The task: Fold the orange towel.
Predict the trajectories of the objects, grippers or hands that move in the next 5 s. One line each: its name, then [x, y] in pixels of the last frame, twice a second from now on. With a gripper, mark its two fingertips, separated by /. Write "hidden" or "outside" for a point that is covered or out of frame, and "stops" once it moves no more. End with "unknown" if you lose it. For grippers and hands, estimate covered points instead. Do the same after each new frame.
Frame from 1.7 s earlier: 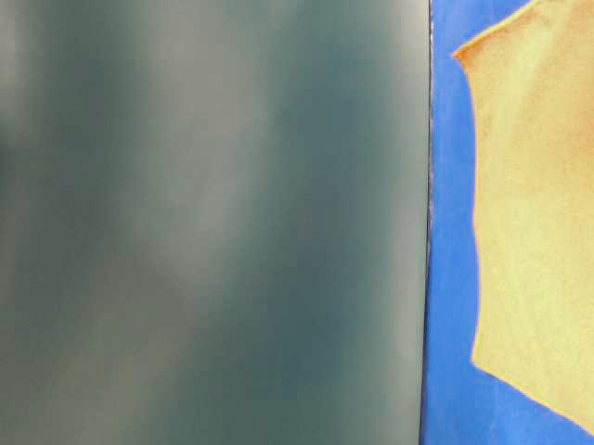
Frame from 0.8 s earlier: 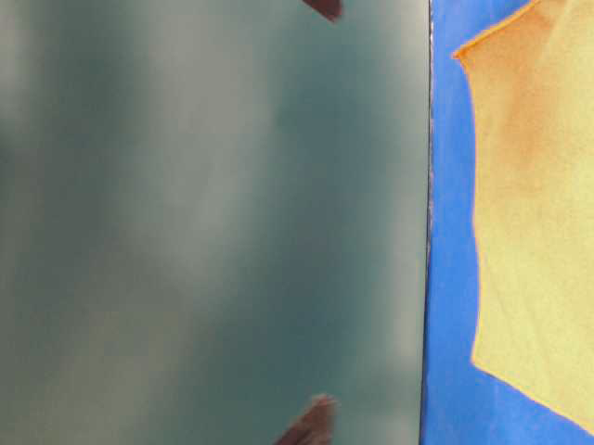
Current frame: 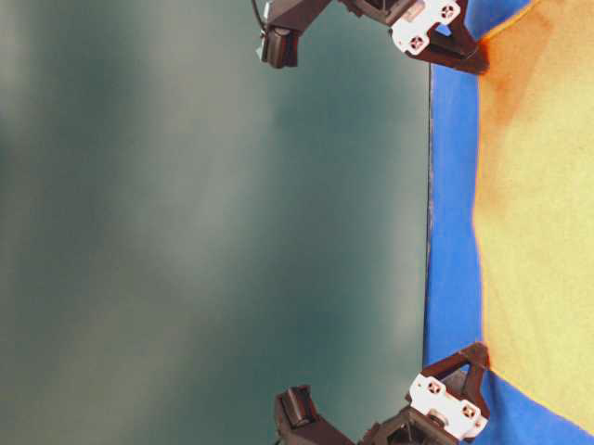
orange towel: [542, 201] [542, 201] [541, 201] [533, 202] [533, 199] [562, 211] [573, 221] stops
left gripper: [485, 349]/[479, 344] [480, 350]/[474, 345] [475, 350]/[470, 346] [447, 348]/[441, 342] [477, 404]/[470, 397] [540, 434]/[534, 427] outside outside outside [510, 428]/[470, 407] [586, 406]/[537, 397]
right gripper: [487, 67]/[482, 72] [480, 66]/[475, 72] [473, 65]/[468, 71] [442, 70]/[436, 77] [449, 23]/[443, 29] outside outside outside outside [489, 1]/[471, 1] outside

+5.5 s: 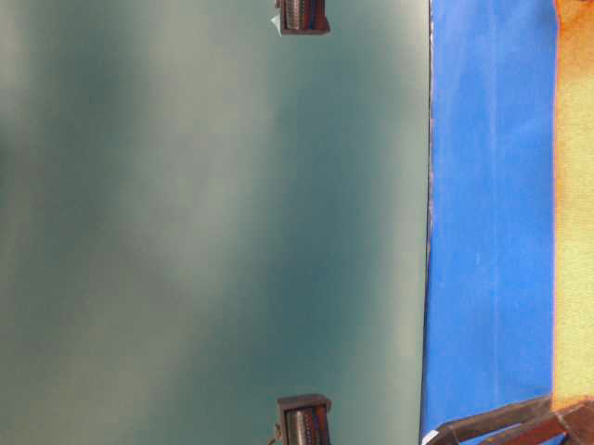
orange towel: [575, 219] [565, 214] [512, 211] [450, 207] [456, 188] [473, 158] [478, 101] [491, 33] [529, 53] [529, 135] [525, 137]
left gripper: [592, 401]/[559, 399] [575, 414]/[566, 410] [470, 406]/[464, 401] [369, 388]/[362, 381] [348, 327]/[339, 319] [362, 202]/[349, 195] [374, 72]/[359, 68] [405, 0]/[389, 0] [495, 35]/[479, 33] [589, 129]/[575, 122] [592, 152]/[590, 146]
right gripper: outside [556, 6]/[547, 11] [448, 5]/[441, 7] [350, 0]/[342, 0] [358, 26]/[352, 32] [337, 90]/[331, 97] [322, 116]/[316, 123] [340, 86]/[333, 92] [367, 118]/[359, 123] [404, 189]/[394, 196] [405, 188]/[394, 195]

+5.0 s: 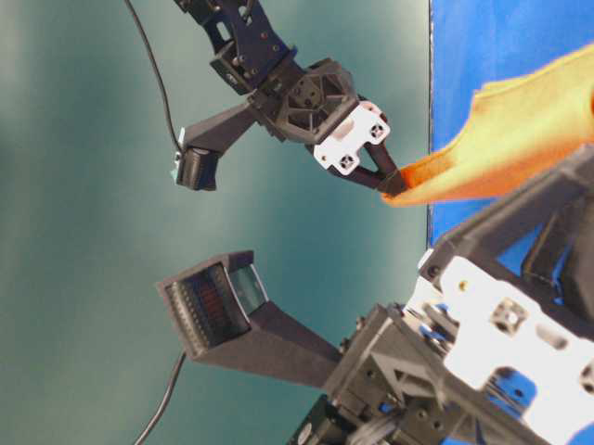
orange towel: [524, 137] [527, 150] [530, 164] [533, 174] [533, 174] [533, 174] [533, 174] [535, 172] [531, 175] [525, 179] [513, 185]
left gripper: [592, 153]/[591, 147] [481, 248]/[476, 242] [369, 343]/[360, 337] [278, 425]/[268, 420] [289, 417]/[278, 413] [358, 329]/[347, 324] [444, 253]/[436, 249] [484, 238]/[477, 234] [477, 243]/[471, 239] [465, 251]/[460, 248] [429, 250]/[423, 245]
right gripper: [405, 188]/[394, 195] [376, 132]/[366, 139] [347, 77]/[337, 84] [323, 26]/[313, 32] [329, 16]/[321, 20] [386, 54]/[379, 59] [465, 94]/[458, 99] [495, 109]/[489, 115] [483, 115]/[477, 120] [464, 124]/[458, 130] [440, 126]/[433, 132]

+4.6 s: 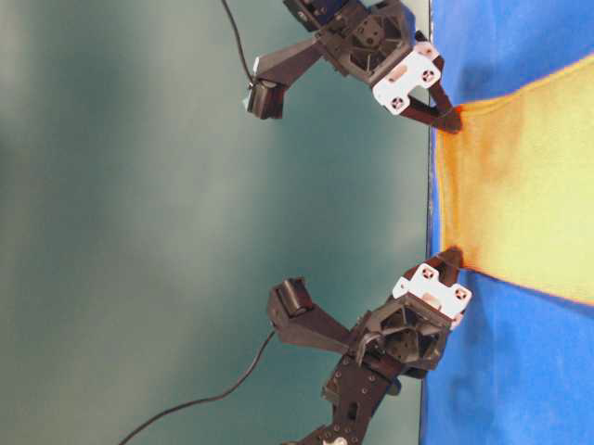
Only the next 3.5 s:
orange towel: [523, 184] [511, 185] [507, 182] [526, 178] [549, 177] [556, 178] stops
left gripper: [460, 253]/[455, 248] [422, 249]/[416, 245] [430, 260]/[423, 255] [489, 276]/[480, 269] [567, 291]/[560, 283] [592, 293]/[590, 287] [530, 313]/[479, 297] [288, 418]/[279, 409]
right gripper: [460, 126]/[454, 132] [435, 126]/[429, 132] [433, 109]/[426, 115] [469, 93]/[462, 100] [529, 88]/[521, 96] [566, 88]/[557, 96] [511, 97]/[489, 105] [307, 8]/[297, 14]

